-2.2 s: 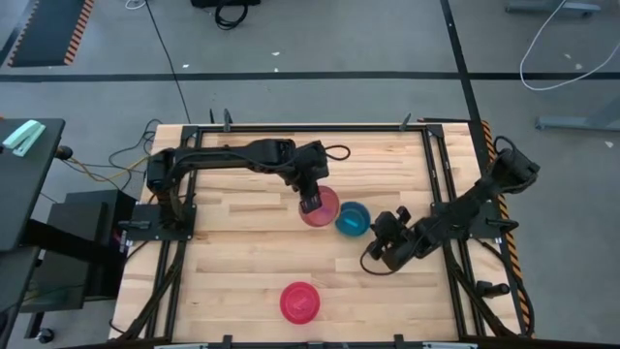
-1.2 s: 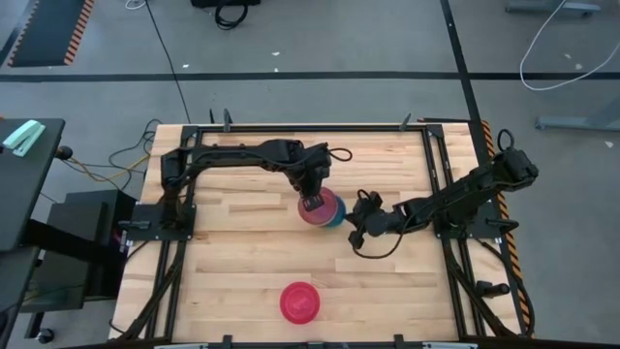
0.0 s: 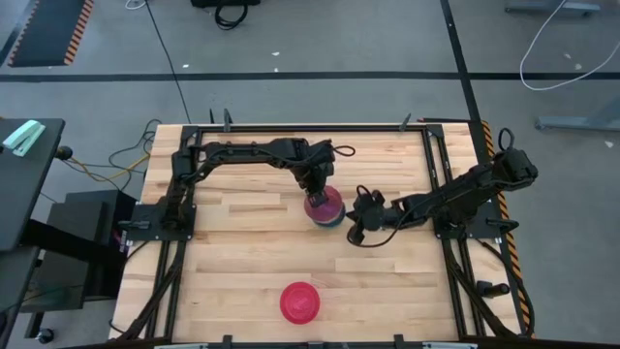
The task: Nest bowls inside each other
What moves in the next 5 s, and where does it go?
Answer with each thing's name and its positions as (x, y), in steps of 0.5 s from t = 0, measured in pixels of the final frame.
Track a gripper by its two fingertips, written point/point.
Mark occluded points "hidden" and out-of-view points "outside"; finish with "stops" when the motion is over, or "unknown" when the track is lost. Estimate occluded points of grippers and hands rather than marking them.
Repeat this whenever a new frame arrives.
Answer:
robot's left gripper: (321, 194)/(321, 194) (320, 194)/(320, 194) (318, 195)/(318, 195) (317, 199)/(318, 202) (323, 194)/(325, 198) (314, 188)/(318, 194) (291, 195)/(294, 203) (275, 231)/(276, 240) (261, 263)/(264, 273) (256, 261)/(258, 267) (253, 242)/(253, 244)
robot's right gripper: (346, 214)/(346, 214) (343, 211)/(343, 211) (347, 210)/(347, 210) (348, 211)/(349, 211) (349, 211)/(349, 211) (350, 212)/(351, 212) (346, 231)/(347, 231) (346, 259)/(346, 259) (348, 264)/(348, 263) (348, 267)/(348, 266) (342, 266)/(342, 265)

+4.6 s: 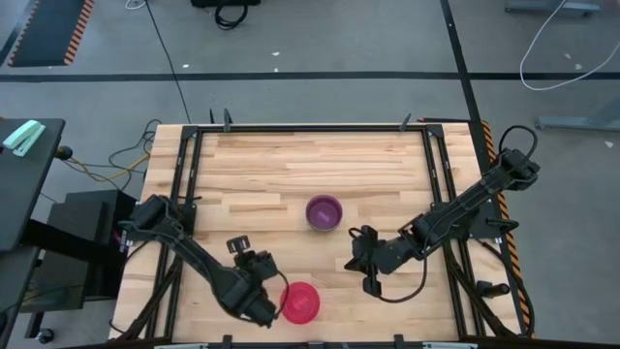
bright pink bowl: (299, 302) (299, 302) (299, 302) (299, 302) (299, 303) (297, 303) (294, 304) (292, 301) (298, 281) (313, 251) (325, 209)
robot's left gripper: (255, 256)/(256, 262) (254, 242)/(254, 243) (281, 276)/(281, 278) (293, 287)/(293, 293) (289, 283)/(290, 292) (289, 289)/(290, 298) (290, 287)/(290, 294) (294, 283)/(294, 284) (295, 265)/(295, 265) (316, 234)/(316, 234) (320, 189)/(320, 189)
robot's right gripper: (346, 269)/(346, 267) (342, 266)/(342, 265) (351, 259)/(351, 258) (359, 259)/(359, 257) (358, 261)/(359, 259) (358, 261)/(358, 259) (358, 261)/(358, 258) (358, 261)/(358, 258) (358, 261)/(358, 258) (362, 266)/(362, 264) (363, 267)/(363, 265)

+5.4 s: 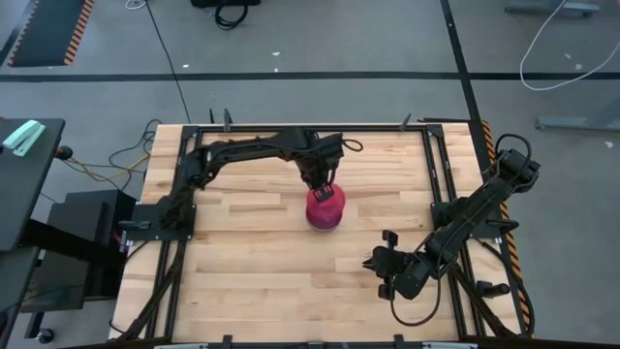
robot's left gripper: (320, 188)/(320, 188) (317, 193)/(317, 193) (317, 192)/(320, 198) (316, 184)/(318, 191) (310, 170)/(311, 178) (303, 188)/(304, 198) (290, 185)/(291, 195) (292, 217)/(290, 229) (262, 207)/(260, 218) (237, 195)/(234, 206) (223, 195)/(219, 207)
robot's right gripper: (363, 266)/(363, 263) (363, 266)/(364, 263) (363, 266)/(364, 263) (363, 266)/(363, 263) (370, 254)/(370, 251) (388, 257)/(387, 254) (412, 245)/(411, 242) (432, 279)/(429, 277) (455, 247)/(452, 244) (467, 223)/(464, 221) (471, 214)/(467, 212)

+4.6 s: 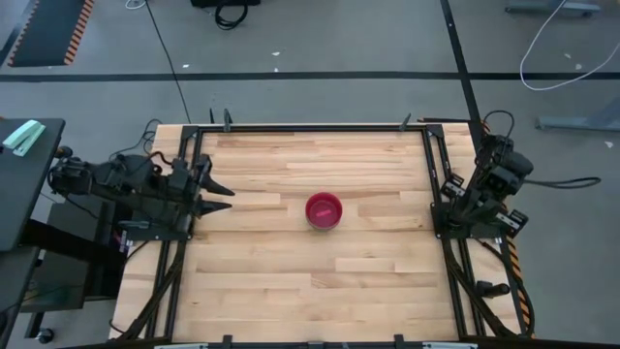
robot's left gripper: (235, 195)/(232, 205) (219, 194)/(214, 206) (204, 191)/(200, 202) (204, 196)/(200, 207) (208, 201)/(203, 212) (203, 202)/(199, 212) (207, 201)/(203, 212) (212, 199)/(209, 211) (231, 205)/(229, 215) (240, 200)/(239, 210) (242, 201)/(241, 210)
robot's right gripper: (469, 219)/(465, 217) (472, 213)/(468, 211) (466, 221)/(462, 219) (457, 231)/(453, 229) (452, 236)/(449, 234) (440, 227)/(437, 225) (440, 227)/(437, 225) (431, 217)/(428, 215) (419, 217)/(416, 215) (399, 210)/(397, 208) (393, 207)/(392, 205)

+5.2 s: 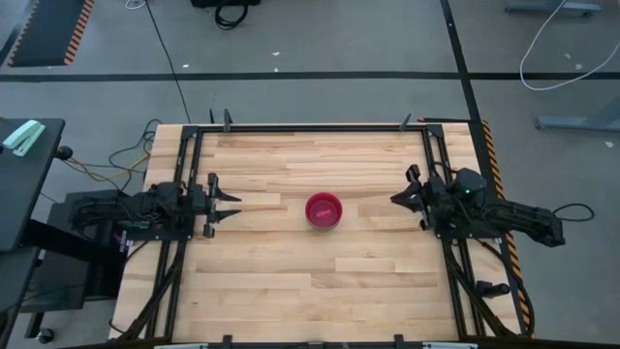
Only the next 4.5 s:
robot's right gripper: (390, 200)/(390, 198) (387, 181)/(387, 179) stops

